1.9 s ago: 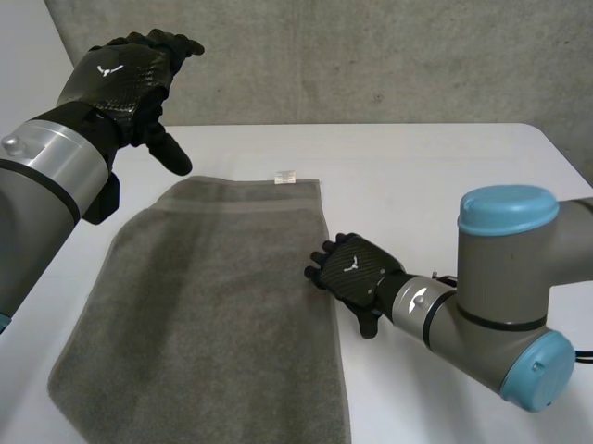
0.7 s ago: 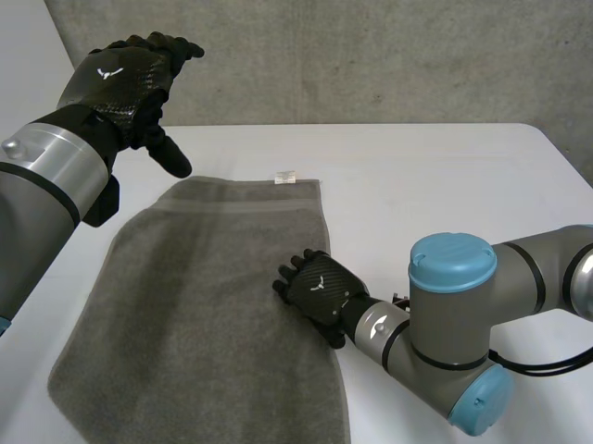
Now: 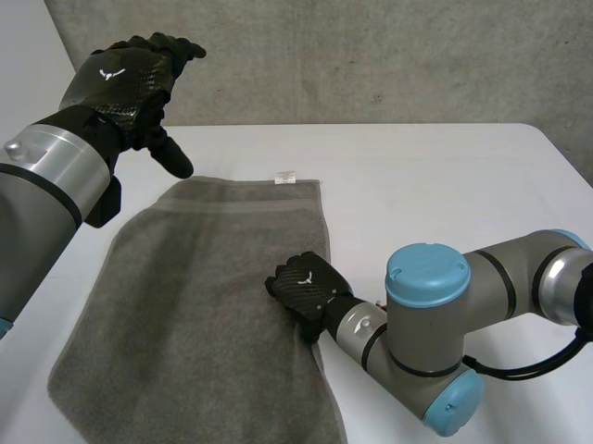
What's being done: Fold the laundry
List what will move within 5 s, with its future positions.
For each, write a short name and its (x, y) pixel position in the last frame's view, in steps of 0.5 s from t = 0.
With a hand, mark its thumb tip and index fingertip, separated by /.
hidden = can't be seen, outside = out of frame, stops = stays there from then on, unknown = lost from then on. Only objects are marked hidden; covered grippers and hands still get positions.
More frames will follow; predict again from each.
gray towel: (211, 322) (211, 322) (211, 322) (211, 322) (211, 322) (214, 321) (241, 312) (269, 303) (290, 290) (274, 245) (256, 281)
left robot hand: (187, 172)/(203, 53) (185, 168)/(200, 48) (184, 168)/(199, 48) (185, 169)/(199, 51) (186, 171)/(201, 53) (187, 175)/(202, 60) (183, 217)/(200, 116) (180, 258)/(198, 172) (239, 260)/(261, 199) (217, 219)/(233, 182) (230, 318)/(238, 238)
right robot hand: (309, 338)/(271, 290) (317, 299)/(293, 260) (326, 313)/(288, 274) (326, 329)/(280, 292) (323, 331)/(279, 298) (321, 328)/(281, 300) (333, 267)/(303, 245) (346, 206)/(326, 190) (340, 160)/(323, 146) (326, 113)/(309, 102) (314, 183)/(295, 176)

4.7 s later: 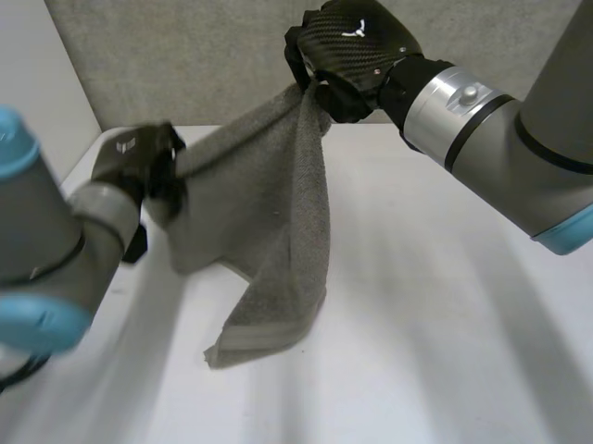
gray towel: (258, 220) (255, 310) (250, 319) (255, 312) (253, 287) (238, 241) (222, 194) (238, 275) (245, 324) (247, 332) (247, 333)
left robot hand: (172, 197)/(181, 166) (257, 375)/(265, 272) (212, 282)/(236, 207) (231, 258)/(252, 228) (198, 195)/(210, 186) (194, 178)/(205, 163) (191, 160)/(200, 140) (200, 290)/(234, 226) (161, 287)/(202, 192) (140, 320)/(178, 218) (134, 341)/(170, 238)
right robot hand: (322, 95)/(305, 87) (309, 224)/(291, 218) (302, 254)/(283, 247) (311, 223)/(290, 216) (324, 191)/(304, 185) (320, 175)/(299, 170) (316, 159)/(295, 155) (314, 265)/(284, 252) (344, 248)/(294, 170) (319, 269)/(253, 211) (277, 297)/(234, 275)

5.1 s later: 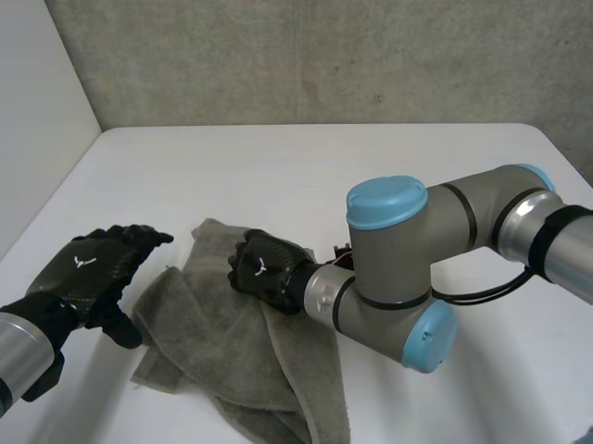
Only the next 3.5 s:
gray towel: (247, 333) (246, 326) (273, 264) (294, 260) (301, 260) (303, 262) (279, 216) (273, 97)
left robot hand: (134, 341)/(170, 238) (136, 340)/(170, 237) (161, 362)/(201, 266) (212, 413)/(247, 316) (232, 364)/(245, 331) (194, 310)/(205, 293) (150, 290)/(165, 277) outside
right robot hand: (269, 301)/(235, 286) (285, 205)/(263, 185) (378, 76)/(365, 52) (401, 105)/(387, 82) (424, 115)/(410, 93) (461, 175)/(445, 154) (454, 291)/(434, 275) outside

